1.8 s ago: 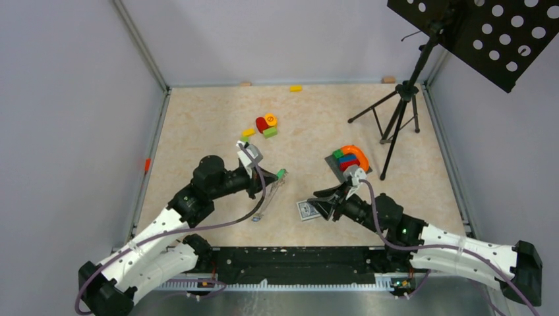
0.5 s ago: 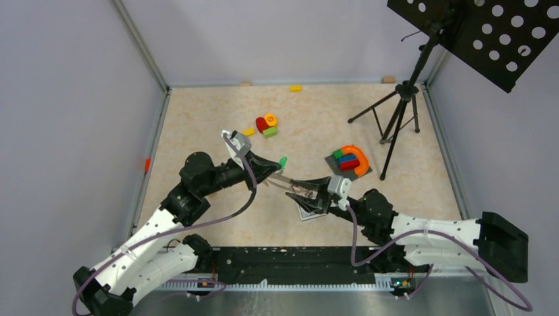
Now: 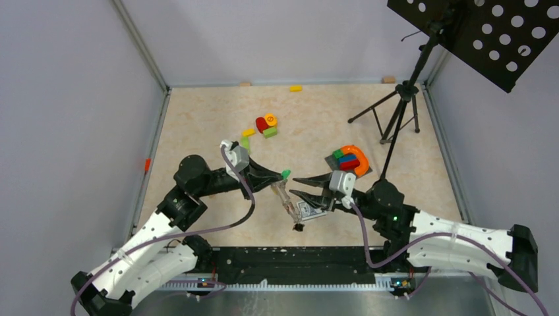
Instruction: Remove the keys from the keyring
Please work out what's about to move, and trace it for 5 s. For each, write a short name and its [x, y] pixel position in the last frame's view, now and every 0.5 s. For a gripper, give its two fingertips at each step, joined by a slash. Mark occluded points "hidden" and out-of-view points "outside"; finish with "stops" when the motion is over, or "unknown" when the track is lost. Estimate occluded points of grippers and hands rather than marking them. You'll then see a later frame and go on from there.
large metal keyring with tagged keys: [288, 203] [278, 198] [284, 211] [280, 207] [281, 211] [283, 205] [284, 206] [282, 209] [283, 210] [286, 214] [289, 216]
robot's left gripper: [283, 175]/[283, 175] [283, 184]/[283, 184] [283, 186]/[283, 186] [283, 189]/[283, 189] [283, 189]/[283, 189] [283, 189]/[283, 189] [283, 190]/[283, 190] [284, 191]/[284, 191] [284, 192]/[284, 192] [282, 192]/[282, 192] [281, 200]/[281, 200]
robot's right gripper: [290, 189]/[293, 181] [290, 203]/[291, 198] [285, 203]/[286, 198] [283, 203]/[284, 196] [283, 207]/[284, 200] [283, 208]/[284, 199] [285, 205]/[286, 195] [284, 206]/[285, 199] [281, 204]/[281, 202] [284, 203]/[284, 203] [289, 210]/[289, 210]

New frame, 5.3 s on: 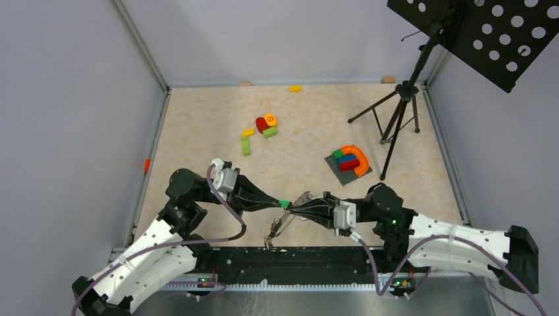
robot's left gripper: [281, 203]/[281, 203] [280, 203]/[280, 203] [280, 202]/[280, 202] [279, 199]/[279, 199] [280, 196]/[280, 196] [280, 196]/[280, 196] [282, 194]/[282, 194] [286, 194]/[286, 194] [287, 190]/[287, 191] [284, 179]/[285, 191] [281, 189]/[281, 189]
robot's right gripper: [290, 211]/[290, 211] [289, 210]/[289, 210] [293, 204]/[293, 204] [294, 205]/[294, 205] [294, 210]/[294, 210] [294, 209]/[294, 209] [288, 205]/[288, 205] [283, 205]/[283, 205] [284, 205]/[284, 205] [285, 206]/[285, 206] [291, 196]/[291, 196]

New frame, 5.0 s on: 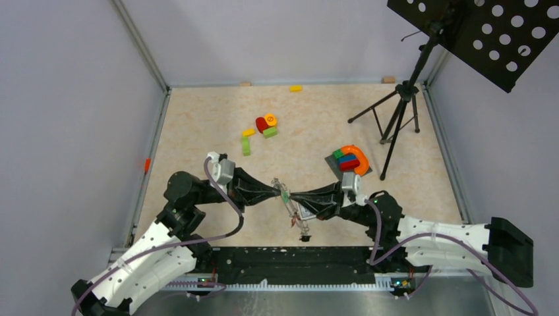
large metal keyring with tagged keys: [291, 207] [294, 200] [294, 201] [296, 202] [299, 208] [296, 210] [295, 208] [294, 210] [292, 218] [288, 228] [289, 233]
robot's left gripper: [281, 191]/[281, 191] [286, 200]/[286, 200] [296, 208]/[296, 208] [293, 201]/[293, 202] [294, 198]/[294, 201] [294, 196]/[294, 200] [294, 198]/[294, 198] [292, 203]/[292, 203] [291, 208]/[291, 208] [287, 221]/[287, 221] [287, 225]/[287, 225]
robot's right gripper: [291, 194]/[291, 194] [295, 186]/[295, 186] [294, 186]/[294, 186] [296, 188]/[296, 188] [296, 191]/[296, 191] [294, 193]/[294, 193] [294, 193]/[294, 193] [295, 202]/[295, 199] [298, 206]/[299, 198] [296, 220]/[297, 205] [289, 226]/[288, 216]

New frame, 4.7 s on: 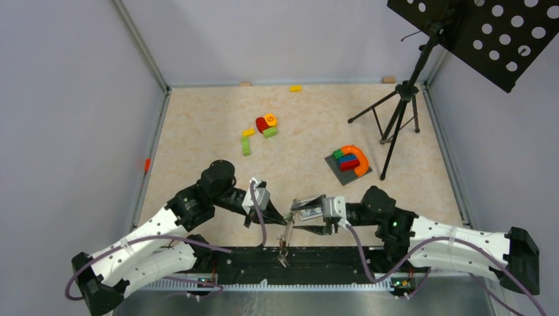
large metal keyring with tagged keys: [288, 231] [290, 234] [290, 232] [285, 231] [282, 232] [293, 255] [299, 264] stops
robot's left gripper: [287, 223]/[287, 223] [287, 226]/[287, 226] [287, 224]/[287, 224] [288, 220]/[288, 220] [287, 219]/[287, 219] [287, 218]/[287, 218] [281, 193]/[284, 199] [277, 198]/[288, 210] [291, 236]/[299, 249] [301, 263]/[303, 280] [299, 267]/[300, 284]
robot's right gripper: [293, 225]/[292, 211] [288, 223]/[288, 220] [293, 219]/[293, 219] [297, 218]/[297, 218] [297, 219]/[297, 219] [298, 222]/[298, 220] [301, 211]/[302, 206] [313, 205]/[318, 202] [326, 197]/[331, 196] stops

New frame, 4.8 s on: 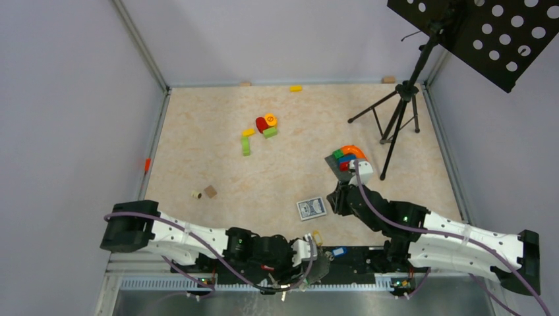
large metal keyring with tagged keys: [301, 264] [303, 266] [307, 274] [305, 265] [295, 237] [280, 201] stops
blue playing card deck: [312, 209] [312, 209] [312, 209] [312, 209] [309, 190] [304, 157] stops
robot's left gripper: [300, 265]/[302, 281] [305, 272]/[306, 288] [313, 280]/[313, 280] [310, 257]/[312, 261] [269, 199]/[274, 200] [272, 196]/[278, 198] [279, 186]/[292, 194] [285, 191]/[298, 199] [294, 190]/[300, 203] [286, 179]/[288, 190] [293, 187]/[292, 197]

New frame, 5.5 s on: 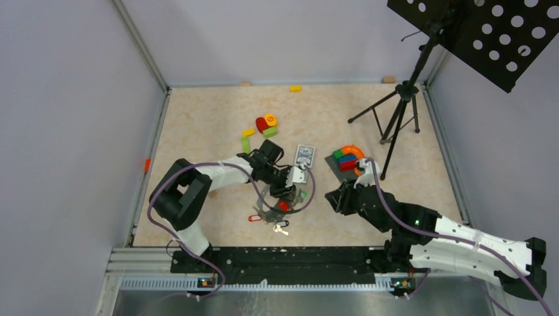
robot's left gripper: [294, 189]/[292, 198] [297, 193]/[296, 197] [293, 198]/[293, 198] [294, 187]/[294, 188] [290, 194]/[289, 200] [292, 191]/[290, 199] [293, 196]/[292, 204] [294, 197]/[293, 199] [293, 196]/[293, 196] [293, 186]/[293, 186] [293, 182]/[293, 182]
robot's right gripper: [327, 194]/[332, 193] [328, 194]/[334, 193] [329, 193]/[335, 192] [332, 191]/[338, 191] [332, 192]/[338, 191] [332, 192]/[338, 191] [333, 192]/[338, 191] [333, 192]/[338, 191] [333, 192]/[338, 191] [322, 197]/[327, 194] [303, 206]/[306, 200]

